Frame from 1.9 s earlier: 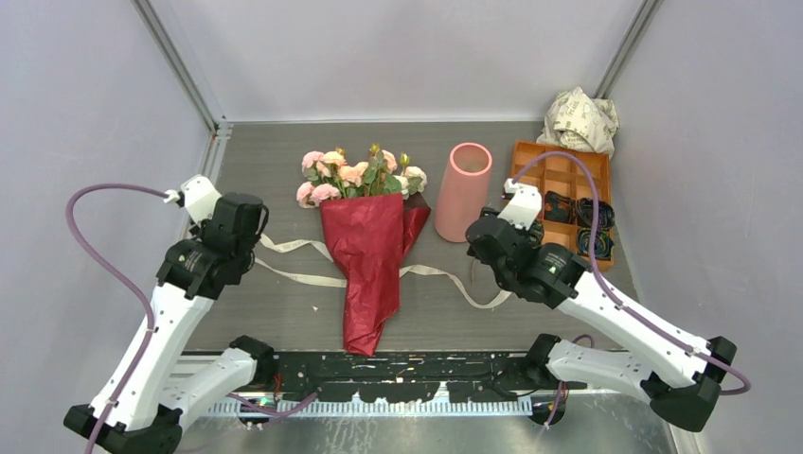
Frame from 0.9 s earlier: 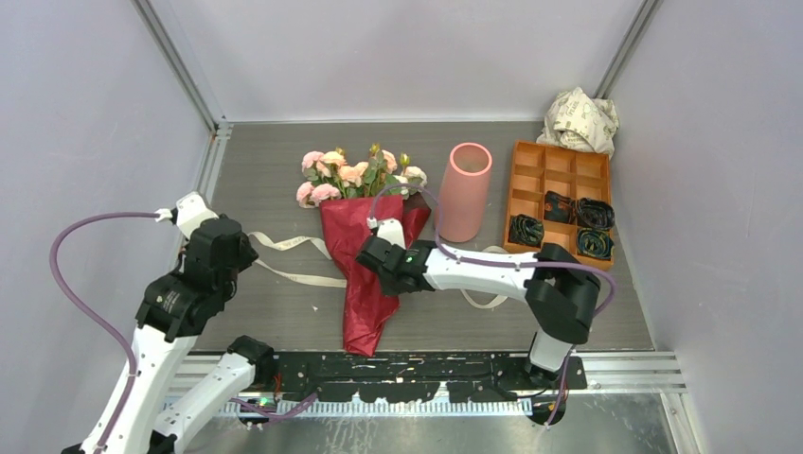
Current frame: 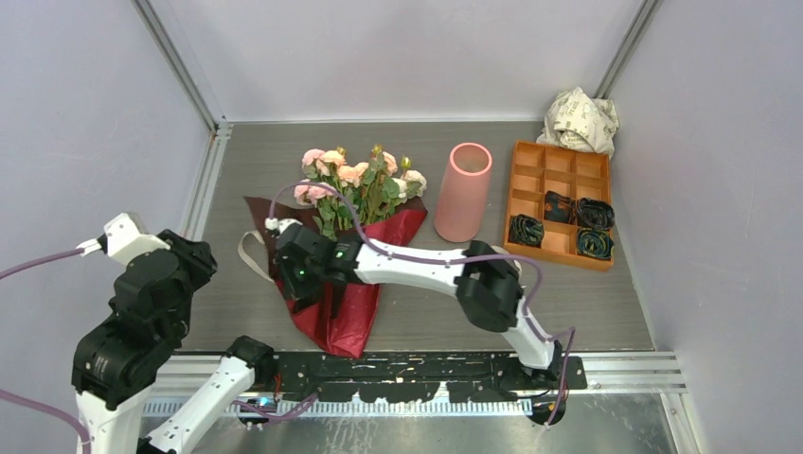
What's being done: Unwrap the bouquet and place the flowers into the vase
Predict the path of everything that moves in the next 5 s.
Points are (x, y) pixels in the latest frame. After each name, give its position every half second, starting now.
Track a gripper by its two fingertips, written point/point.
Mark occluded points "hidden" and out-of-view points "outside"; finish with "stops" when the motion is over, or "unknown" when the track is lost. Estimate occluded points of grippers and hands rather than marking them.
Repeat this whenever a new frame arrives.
red and maroon wrapping paper: (338, 270) (328, 272) (326, 272) (326, 272) (328, 274) (339, 277) (364, 276) stops
robot's left gripper: (194, 248)/(204, 241) (188, 250)/(199, 242) (245, 249)/(255, 244) (270, 260)/(277, 257) (281, 265)/(288, 262) (310, 261)/(316, 259) (326, 263)/(331, 261) (355, 272)/(359, 271) (382, 312)/(386, 313) (371, 330)/(375, 332) (370, 315)/(374, 318)
robot's right gripper: (286, 296)/(286, 296) (276, 310)/(295, 299) (322, 279)/(345, 268) (344, 288)/(366, 280) (363, 274)/(363, 274) (431, 271)/(432, 271) (481, 293)/(483, 293) (474, 264)/(493, 269) (443, 225)/(454, 227) (390, 267)/(396, 266) (391, 331)/(395, 329)

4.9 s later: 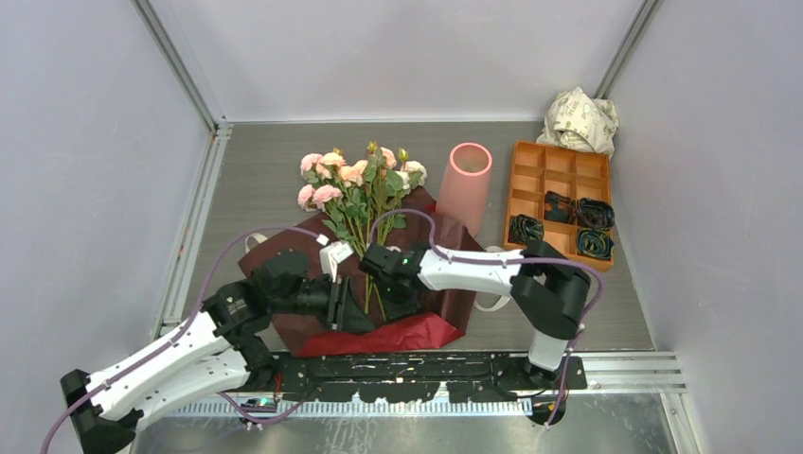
red and maroon wrapping paper: (366, 276) (374, 293) (375, 302) stops
orange rose stem: (378, 226) (378, 226) (378, 226) (378, 226) (378, 226) (378, 226) (378, 226) (378, 222) (378, 200) (395, 163) (508, 76)
robot's left gripper: (370, 321)/(374, 323) (361, 305)/(366, 308) (339, 278)/(348, 279) (318, 257)/(335, 251) (339, 214)/(342, 208) (345, 221)/(349, 215) (344, 224)/(348, 219) (343, 226)/(347, 221) (340, 225)/(344, 220) (338, 224)/(341, 218) (337, 218)/(341, 213)
robot's right gripper: (392, 323)/(396, 322) (398, 365)/(404, 363) (406, 371)/(418, 365) (404, 263)/(420, 261) (373, 229)/(382, 228) (380, 227)/(388, 226) (375, 227)/(383, 227) (377, 231)/(377, 231) (375, 192)/(375, 192) (394, 151)/(395, 151) (508, 56)/(509, 56)

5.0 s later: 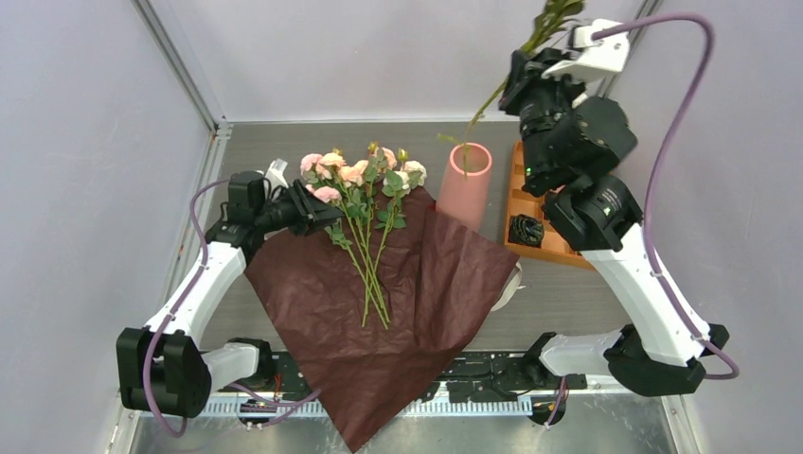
orange rose stem: (517, 69) (491, 82) (490, 99) (476, 128) (462, 139) stops
cream white flower stem: (390, 227) (390, 227) (390, 227) (390, 227) (390, 227) (390, 227) (390, 227) (390, 227) (387, 211) (379, 166) (395, 103)
robot's left gripper: (337, 218)/(341, 213) (336, 217)/(341, 212) (337, 217)/(341, 212) (346, 217)/(351, 211) (361, 204)/(368, 199) (384, 212)/(398, 209) (381, 209)/(395, 208) (392, 211)/(395, 211) (389, 205)/(391, 205) (380, 147)/(382, 147) (391, 83)/(393, 84)
robot's right gripper: (514, 52)/(514, 52) (488, 55)/(489, 55) (486, 111)/(486, 111) (472, 135)/(505, 140) (501, 132)/(546, 144) (525, 152)/(567, 165) (518, 175)/(559, 185) (514, 182)/(553, 192) (514, 185)/(553, 195) (515, 188)/(554, 198) (528, 190)/(567, 203)

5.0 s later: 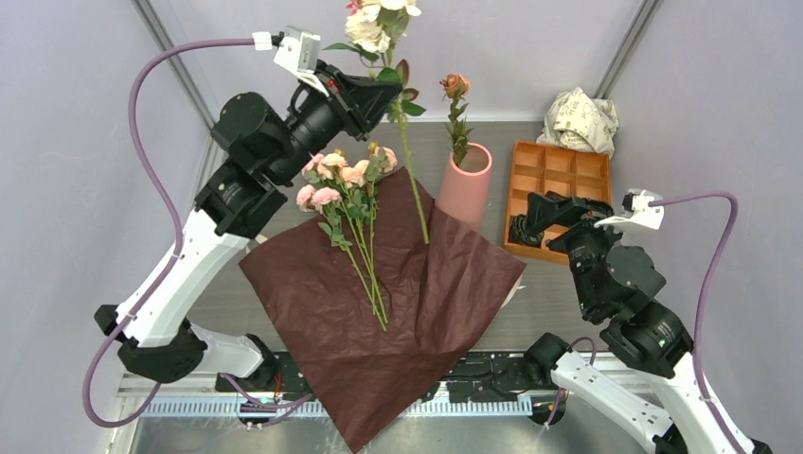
cream white flower stem: (397, 98) (469, 63) (483, 75) (492, 122) (502, 138) (503, 128) stops
robot's left gripper: (396, 80)/(398, 81) (471, 43)/(473, 45) (489, 40)/(491, 42) (491, 98)/(502, 106) (473, 101)/(505, 120) (359, 89)/(398, 101) (211, 155)/(246, 150) (201, 182)/(238, 174) (198, 191)/(235, 183) stops
robot's right gripper: (530, 191)/(568, 203) (538, 197)/(576, 211) (533, 200)/(572, 213) (530, 202)/(569, 214) (528, 202)/(567, 214) (502, 178)/(542, 184) (343, 196)/(382, 182) (322, 248)/(349, 234) (327, 243)/(350, 234) (333, 247)/(349, 240) (338, 244)/(341, 243)

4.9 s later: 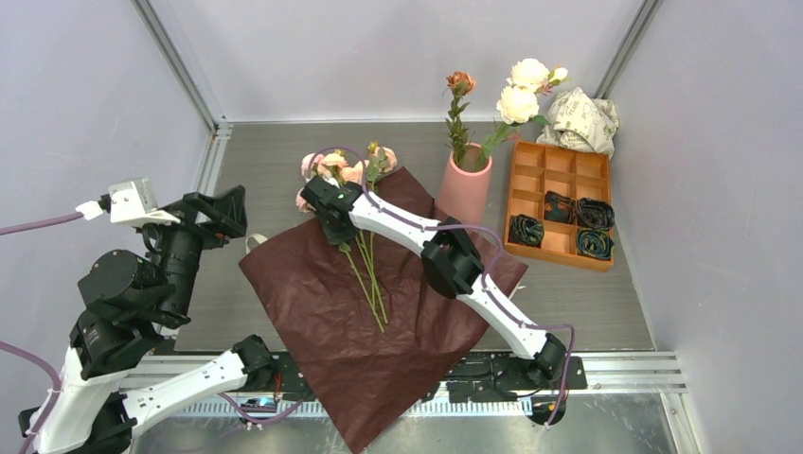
pink flower stem: (343, 242) (338, 207) (366, 144) (458, 91) (490, 75) (492, 81) (492, 91) (484, 121) (480, 151) stops
robot's left gripper: (203, 192)/(242, 184) (193, 199)/(230, 190) (194, 202)/(230, 193) (231, 194)/(269, 188) (277, 186)/(316, 184) (293, 186)/(331, 185) (293, 185)/(331, 185) (306, 185)/(344, 185) (321, 185)/(359, 186) (327, 186)/(359, 177) (329, 210)/(345, 197)
robot's right gripper: (337, 245)/(342, 243) (333, 221)/(334, 221) (352, 140)/(353, 139) (431, 92)/(433, 92) (486, 51)/(488, 51) (498, 64)/(499, 64) (492, 75)/(494, 76) (481, 128)/(492, 129) (472, 148)/(515, 152) (504, 157)/(546, 164) (536, 176)/(570, 182)

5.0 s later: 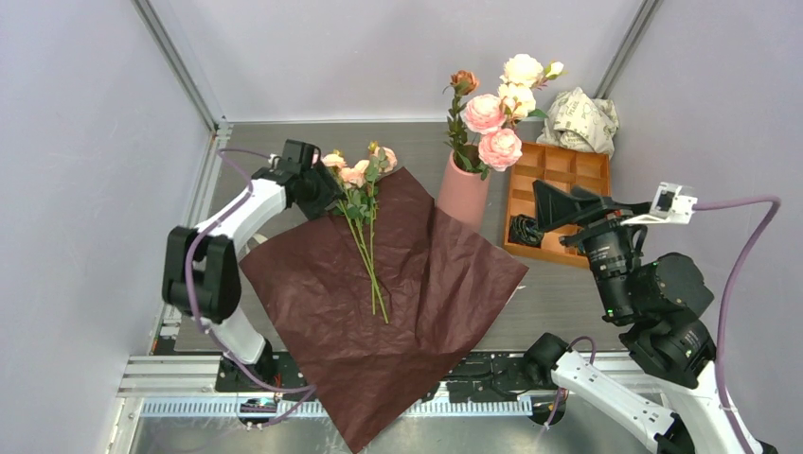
pale pink flower stem: (348, 222) (348, 222) (348, 222) (348, 222) (348, 221) (343, 221) (313, 212) (276, 200) (238, 189) (269, 150) (305, 109)
robot's left gripper: (329, 211)/(345, 198) (334, 201)/(344, 193) (334, 211)/(341, 206) (336, 208)/(343, 203) (341, 203)/(343, 201) (338, 205)/(338, 205) (313, 193)/(313, 193) (304, 206)/(304, 206) (234, 171)/(234, 171) (220, 153)/(220, 153) (269, 60)/(269, 60)
robot's right gripper: (534, 177)/(569, 183) (521, 190)/(557, 195) (522, 192)/(558, 197) (519, 193)/(557, 199) (517, 194)/(554, 199) (500, 197)/(536, 199) (460, 204)/(493, 201) (420, 215)/(450, 208) (355, 241)/(389, 226) (357, 250)/(392, 234) (389, 292)/(422, 276)

